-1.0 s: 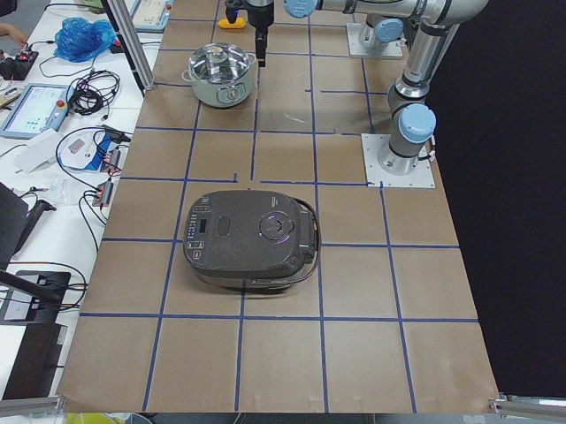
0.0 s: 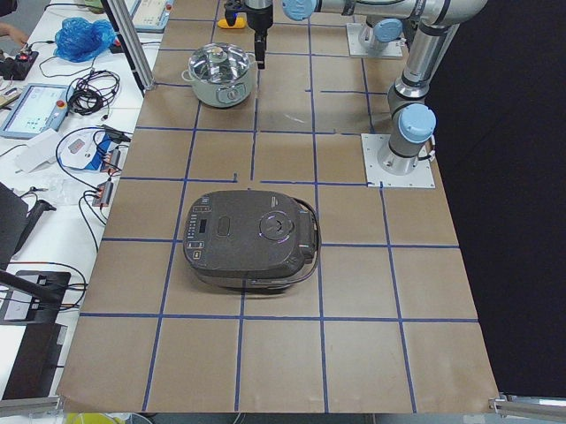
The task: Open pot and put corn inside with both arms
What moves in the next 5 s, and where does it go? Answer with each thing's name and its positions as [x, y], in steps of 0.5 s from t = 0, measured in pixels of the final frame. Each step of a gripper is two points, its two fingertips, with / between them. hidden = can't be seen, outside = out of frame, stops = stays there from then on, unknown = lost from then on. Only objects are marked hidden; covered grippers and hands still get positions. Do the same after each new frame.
glass pot lid: [218, 63] [218, 63] [218, 63] [218, 63] [218, 63] [219, 63] [220, 60] [214, 65] [208, 73] [209, 99] [210, 124]
yellow corn cob: [232, 23] [232, 23] [232, 23] [232, 23] [232, 23] hidden hidden hidden [215, 34] hidden hidden
left gripper: [261, 69]/[260, 61] [236, 63]/[235, 56] [210, 58]/[210, 51] [210, 57]/[209, 51] [214, 59]/[213, 52] [216, 58]/[215, 53] [218, 54]/[217, 50] [213, 59]/[212, 55] [207, 68]/[206, 64] [207, 94]/[206, 89] [206, 119]/[206, 114]
right gripper: outside outside outside outside outside outside outside outside [215, 37]/[215, 31] [216, 48]/[216, 41] [217, 58]/[217, 52]

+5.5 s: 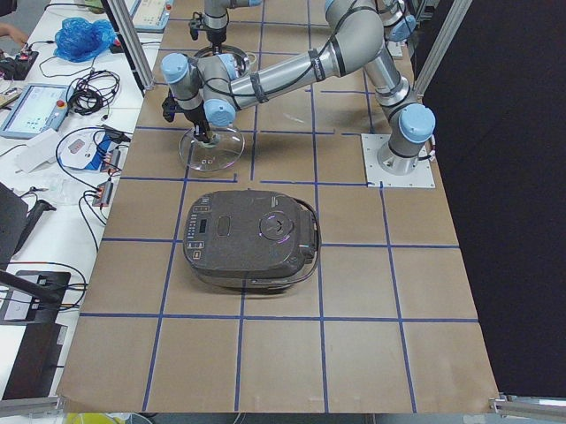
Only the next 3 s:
left gripper: [206, 143]/[206, 138] [208, 138]/[206, 132] [209, 133]/[207, 127] [225, 105]/[223, 98] [241, 75]/[239, 67] [242, 70]/[240, 62] [240, 70]/[238, 62]

